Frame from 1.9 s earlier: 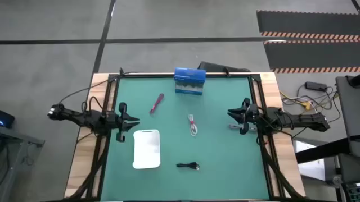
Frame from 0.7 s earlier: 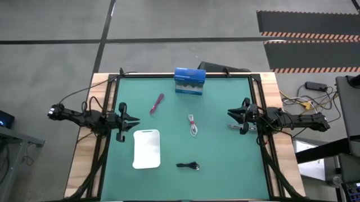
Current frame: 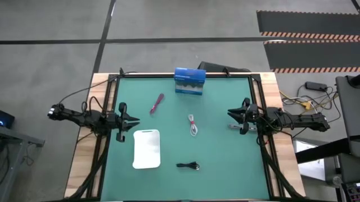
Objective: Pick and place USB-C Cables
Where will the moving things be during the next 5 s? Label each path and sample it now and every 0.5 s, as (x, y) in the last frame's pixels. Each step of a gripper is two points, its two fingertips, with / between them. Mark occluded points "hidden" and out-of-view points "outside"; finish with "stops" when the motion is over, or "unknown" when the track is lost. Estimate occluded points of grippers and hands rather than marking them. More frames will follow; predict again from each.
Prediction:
robot's left gripper: (139, 121)/(139, 123) (139, 121)/(139, 123) (138, 119)/(138, 121) (141, 123)/(140, 124) (138, 118)/(137, 120) (136, 117)/(136, 118) (137, 111)/(137, 113) (136, 106)/(136, 108) (133, 101)/(133, 102) (132, 100)/(132, 101) (129, 98)/(129, 100)
robot's right gripper: (226, 115)/(226, 113) (226, 115)/(226, 113) (226, 115)/(226, 114) (226, 115)/(226, 114) (226, 119)/(225, 118) (220, 116)/(220, 115) (208, 115)/(208, 113) (194, 120)/(194, 118) (183, 120)/(184, 119) (172, 117)/(173, 115) (164, 108)/(164, 107)

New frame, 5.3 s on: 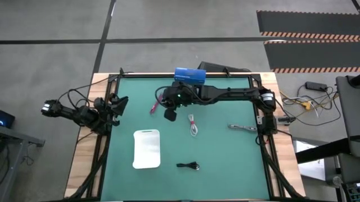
robot's right gripper: (161, 103)/(161, 101) (155, 98)/(155, 96) (154, 97)/(154, 95) (158, 96)/(158, 94) (156, 100)/(156, 98) (155, 104)/(154, 98) (157, 106)/(156, 100) (157, 108)/(157, 103) (159, 106)/(159, 106) stops

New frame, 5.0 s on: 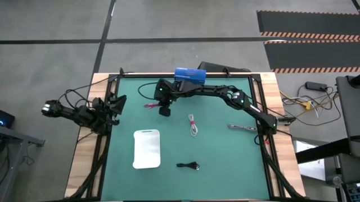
red bundled cable: (157, 104) (151, 109) (152, 121) (153, 133) (153, 146) (149, 151) stops
robot's right gripper: (158, 104)/(158, 104) (155, 109)/(155, 109) (156, 122)/(156, 122) (156, 130)/(156, 130) (157, 141)/(157, 141) (149, 146)/(149, 146) stops

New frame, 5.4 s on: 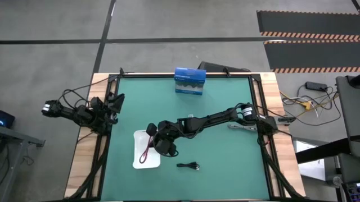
robot's right gripper: (149, 146)/(149, 146) (149, 146)/(149, 146) (149, 146)/(149, 146) (150, 146)/(150, 146) (150, 146)/(150, 146) (150, 146)/(150, 146) (149, 146)/(149, 146) (150, 146)/(149, 145) (149, 144)/(149, 143) (166, 145)/(166, 145) (184, 148)/(184, 148)

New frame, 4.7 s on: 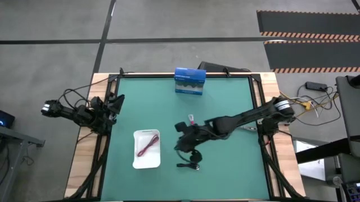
robot's left gripper: (125, 96)/(125, 98) (132, 102)/(132, 103) (143, 102)/(143, 104) (168, 113)/(168, 115) (185, 128)/(185, 130) (194, 149)/(194, 151) (192, 164)/(192, 166) (190, 165)/(190, 167) stops
robot's right gripper: (175, 149)/(175, 149) (189, 147)/(189, 147) (199, 143)/(199, 143) (209, 131)/(209, 131) (220, 123)/(220, 123) stops

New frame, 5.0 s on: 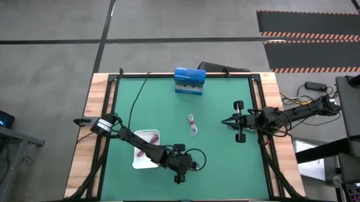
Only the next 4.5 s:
black bundled cable: (188, 166) (188, 166) (190, 160) (185, 152) (159, 140) (152, 141) (149, 142) (148, 143) stops
robot's left gripper: (190, 164)/(190, 167) (190, 166)/(190, 166) (194, 166)/(194, 166) (186, 152)/(187, 153) (158, 141)/(158, 142) (149, 144)/(150, 144) (147, 144)/(148, 144) (147, 146)/(147, 146) stops

